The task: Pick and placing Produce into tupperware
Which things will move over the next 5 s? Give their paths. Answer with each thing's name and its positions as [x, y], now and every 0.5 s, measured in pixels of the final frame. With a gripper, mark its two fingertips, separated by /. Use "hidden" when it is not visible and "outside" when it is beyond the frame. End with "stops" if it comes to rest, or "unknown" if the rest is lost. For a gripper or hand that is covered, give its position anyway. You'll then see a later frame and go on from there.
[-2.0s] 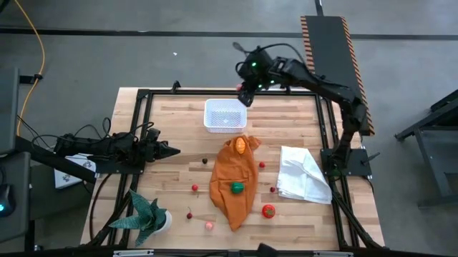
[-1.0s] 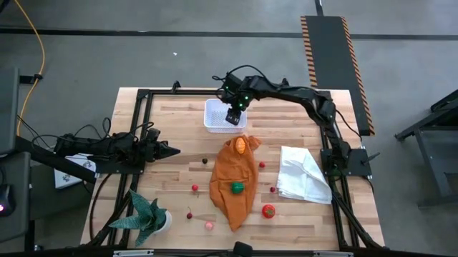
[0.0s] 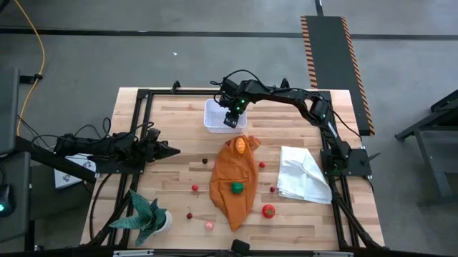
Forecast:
robot's right gripper: [228, 120]/[230, 116] [228, 121]/[230, 116] [228, 121]/[230, 115] [226, 118]/[228, 112] [225, 103]/[227, 97] [230, 90]/[233, 84] [243, 77]/[246, 70] [265, 63]/[269, 56] [253, 85]/[254, 77] [250, 121]/[249, 111] [256, 137]/[257, 128]

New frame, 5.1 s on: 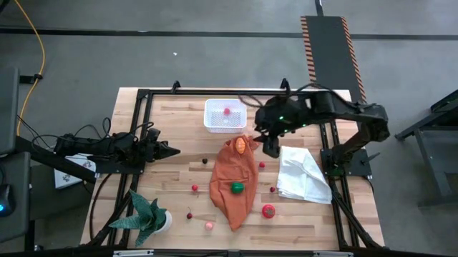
robot's right gripper: [254, 140]/[255, 131] [258, 140]/[259, 131] [258, 137]/[259, 128] [257, 136]/[259, 127] [261, 147]/[264, 140] [268, 159]/[271, 153] [265, 163]/[268, 157] [264, 165]/[267, 159] [262, 163]/[265, 157] [260, 167]/[263, 161] [260, 169]/[263, 164]

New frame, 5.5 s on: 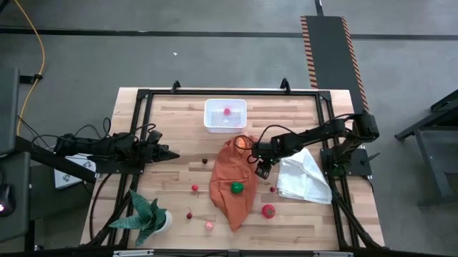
robot's right gripper: [260, 167]/[263, 161] [260, 167]/[262, 163] [254, 165]/[256, 161] [251, 158]/[253, 154] [245, 148]/[247, 144] [251, 135]/[253, 130] [258, 121]/[261, 117] [258, 116]/[260, 112] [257, 100]/[259, 96] [251, 99]/[253, 95] [240, 105]/[241, 101]

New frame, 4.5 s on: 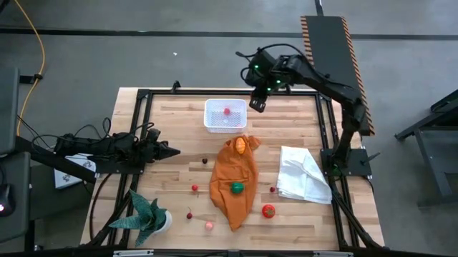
robot's right gripper: [251, 99]/[253, 95] [240, 105]/[241, 101] [234, 112]/[235, 108] [231, 117]/[232, 113] [230, 120]/[231, 117] [230, 121]/[231, 117] [230, 121]/[232, 116] [223, 104]/[225, 99] [231, 102]/[234, 97] [228, 91]/[230, 86] [239, 80]/[242, 74]

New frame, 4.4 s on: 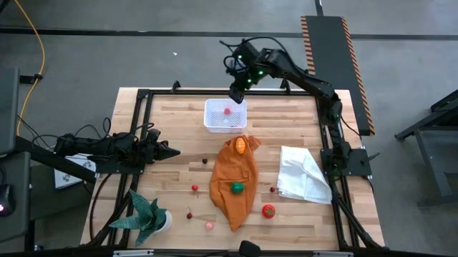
robot's right gripper: [228, 94]/[230, 89] [236, 82]/[238, 76] [256, 82]/[258, 76] [272, 95]/[274, 88] [286, 119]/[286, 113] [284, 155]/[286, 149] [275, 168]/[277, 163] [272, 178]/[276, 172] [269, 179]/[276, 175] [266, 184]/[273, 182] [269, 189]/[276, 188]

